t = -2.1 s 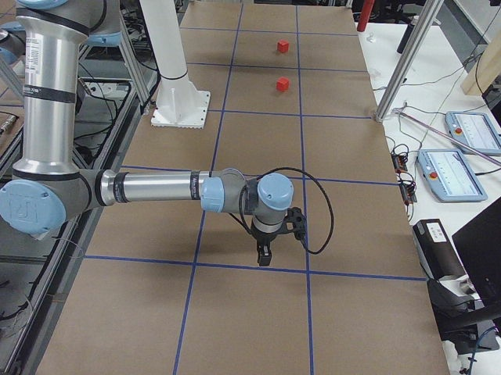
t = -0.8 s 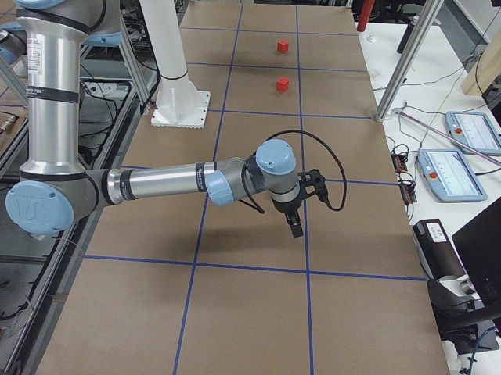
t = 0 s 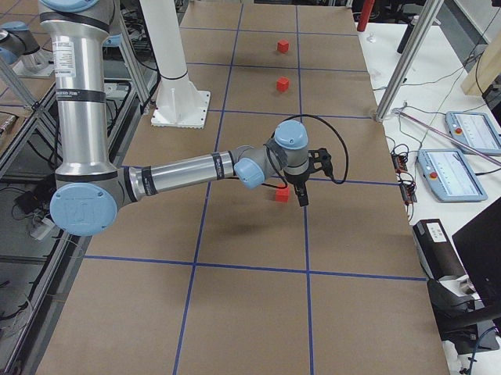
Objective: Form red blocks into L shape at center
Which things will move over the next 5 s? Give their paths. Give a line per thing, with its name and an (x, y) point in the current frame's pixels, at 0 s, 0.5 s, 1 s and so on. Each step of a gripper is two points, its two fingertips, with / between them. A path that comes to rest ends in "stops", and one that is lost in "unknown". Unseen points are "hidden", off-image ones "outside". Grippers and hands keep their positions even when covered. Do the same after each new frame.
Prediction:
red cube: (282, 194) (282, 194) (282, 194) (282, 192) (283, 186) (281, 169) (276, 140) (271, 117) (267, 113) (262, 108) (261, 108)
robot's right gripper: (297, 182)/(303, 204) (291, 178)/(294, 196) (288, 177)/(290, 195) (286, 181)/(288, 199) (287, 185)/(288, 195) (291, 161)/(292, 171) (287, 130)/(287, 139) (274, 110)/(274, 118) (269, 103)/(269, 110) stops

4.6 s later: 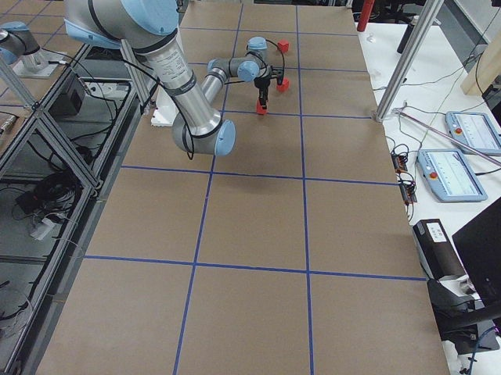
robot's left gripper: outside outside outside outside (303, 8)/(298, 11) (299, 37)/(293, 42) (295, 61)/(289, 68) (292, 77)/(285, 85) (290, 78)/(283, 87) (287, 82)/(282, 87) (284, 81)/(280, 86)
robot's right gripper: (266, 104)/(265, 110) (266, 105)/(265, 112) (266, 104)/(265, 112) (279, 95)/(278, 107) (314, 113)/(317, 128) (319, 165)/(327, 184) (299, 205)/(306, 228) stops

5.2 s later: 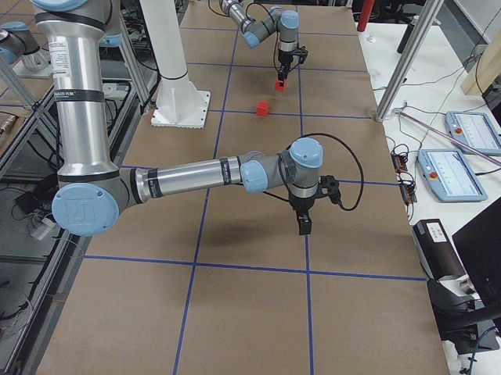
red cube: (279, 86) (277, 96) (274, 105) (272, 110) stops
robot's left gripper: (284, 82)/(281, 87) (283, 97)/(282, 103) (278, 104)/(277, 110) stops

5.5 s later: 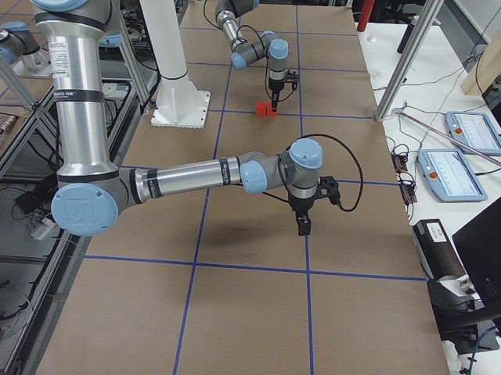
robot's left gripper: (275, 106)/(274, 112) (275, 105)/(274, 113) (277, 100)/(275, 111) (280, 83)/(277, 92) (279, 57)/(273, 65) (278, 39)/(272, 47) (283, 35)/(274, 41) (290, 38)/(280, 43) (290, 39)/(280, 44) stops

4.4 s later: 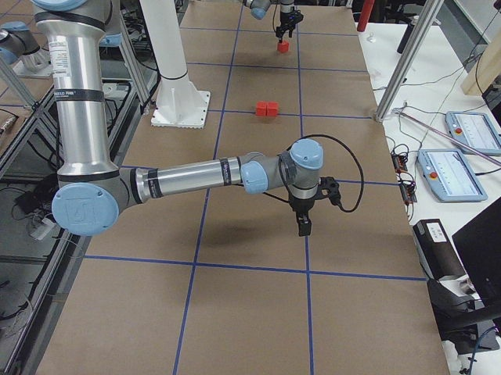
red cube: (283, 47) (283, 47) (283, 47) (283, 47) (286, 47) (290, 48) (290, 55) (288, 65) (284, 75) (279, 85) (274, 95)
robot's left gripper: (289, 39)/(280, 45) (288, 41)/(280, 46) (286, 44)/(279, 48) (286, 46)/(280, 48) (292, 45)/(286, 47) (294, 47)/(287, 48) (294, 48)/(286, 49) (291, 63)/(282, 64) (291, 78)/(282, 78) (284, 89)/(275, 89) (278, 95)/(269, 94)

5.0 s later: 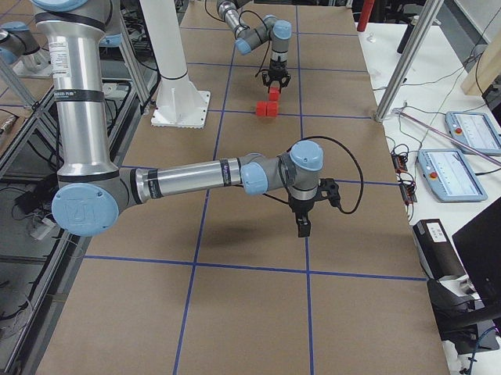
robot's left gripper: (279, 94)/(269, 94) (276, 98)/(266, 97) (276, 101)/(267, 100) (276, 101)/(267, 100) (276, 101)/(267, 101) (276, 102)/(267, 101) (278, 102)/(266, 101) (281, 100)/(265, 99) (292, 88)/(275, 88) (311, 59)/(295, 63) (312, 24)/(299, 31)
robot's right gripper: (295, 213)/(301, 236) (295, 213)/(301, 236) (295, 213)/(301, 236) (295, 213)/(301, 236) (295, 214)/(301, 236) (295, 214)/(301, 237) (295, 214)/(301, 237) (295, 214)/(301, 237) (295, 214)/(301, 237) (293, 217)/(299, 240) (290, 221)/(295, 244)

